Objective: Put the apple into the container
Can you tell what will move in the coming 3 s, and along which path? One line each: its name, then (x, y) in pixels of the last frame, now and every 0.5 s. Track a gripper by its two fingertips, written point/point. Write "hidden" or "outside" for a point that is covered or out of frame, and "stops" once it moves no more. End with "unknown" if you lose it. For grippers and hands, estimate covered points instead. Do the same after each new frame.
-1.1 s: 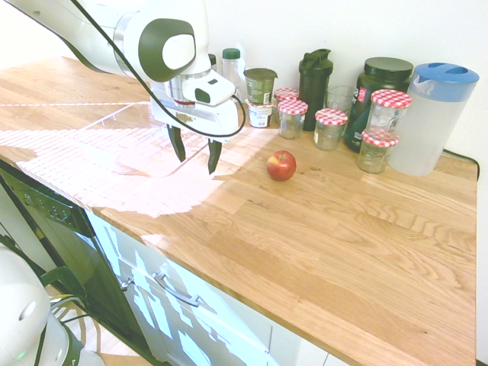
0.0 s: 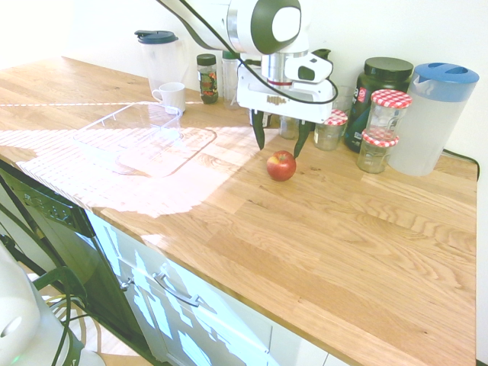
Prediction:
red apple: (281, 165) (281, 165) (246, 143) (202, 115) (158, 87) (133, 113) (138, 131)
gripper: (295, 155)/(264, 145) (298, 174)/(267, 165) (294, 172)/(268, 164) (284, 140)/(260, 134) (181, 83)/(156, 81) (139, 115)/(116, 113) (153, 135)/(131, 133)

